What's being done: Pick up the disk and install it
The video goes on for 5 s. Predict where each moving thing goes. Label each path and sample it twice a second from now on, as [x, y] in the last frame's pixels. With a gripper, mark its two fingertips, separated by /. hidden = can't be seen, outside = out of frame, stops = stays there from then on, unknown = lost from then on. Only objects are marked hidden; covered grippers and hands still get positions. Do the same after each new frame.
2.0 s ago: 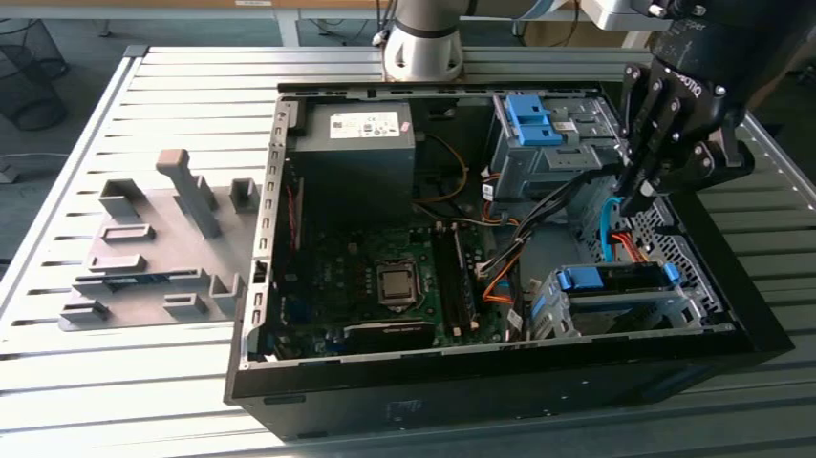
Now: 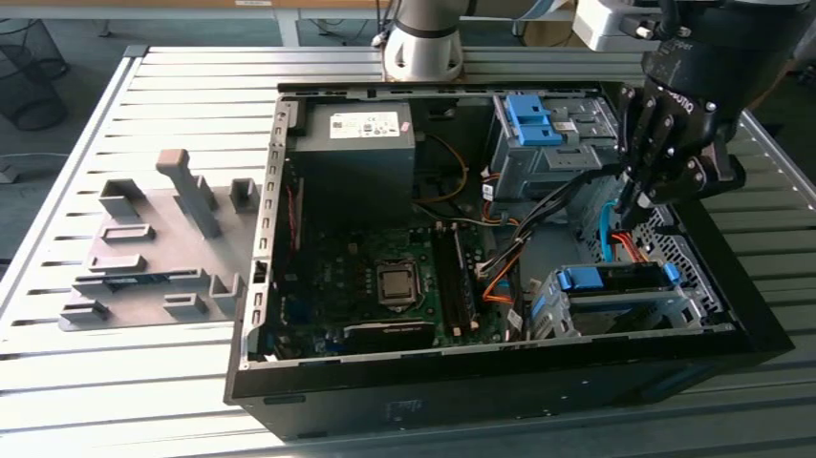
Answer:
gripper: [627, 213]/[631, 219] [628, 213]/[631, 218] [626, 213]/[629, 218] [626, 219]/[628, 225] [626, 227]/[629, 233] [627, 235]/[630, 241] [629, 236]/[631, 241] [629, 237]/[631, 243] [629, 245]/[631, 250] [627, 252]/[630, 258] [627, 255]/[629, 260]

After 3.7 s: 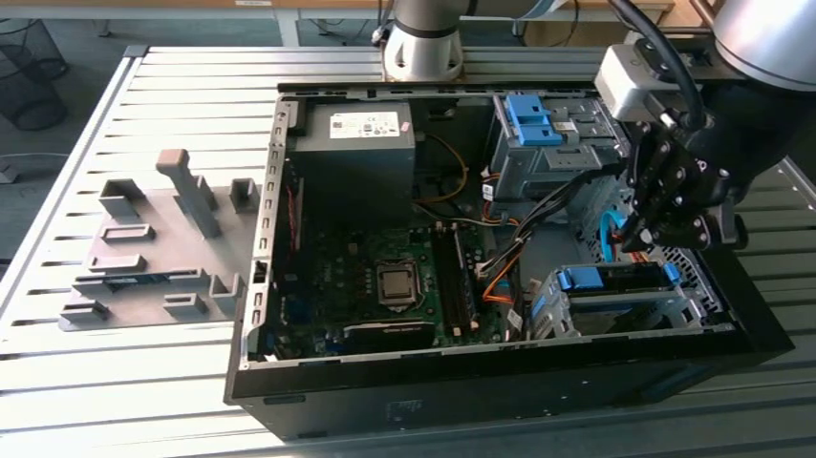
gripper: [629, 239]/[632, 245] [628, 248]/[630, 254] [627, 254]/[629, 260] [627, 255]/[629, 260] [625, 256]/[628, 262] stops

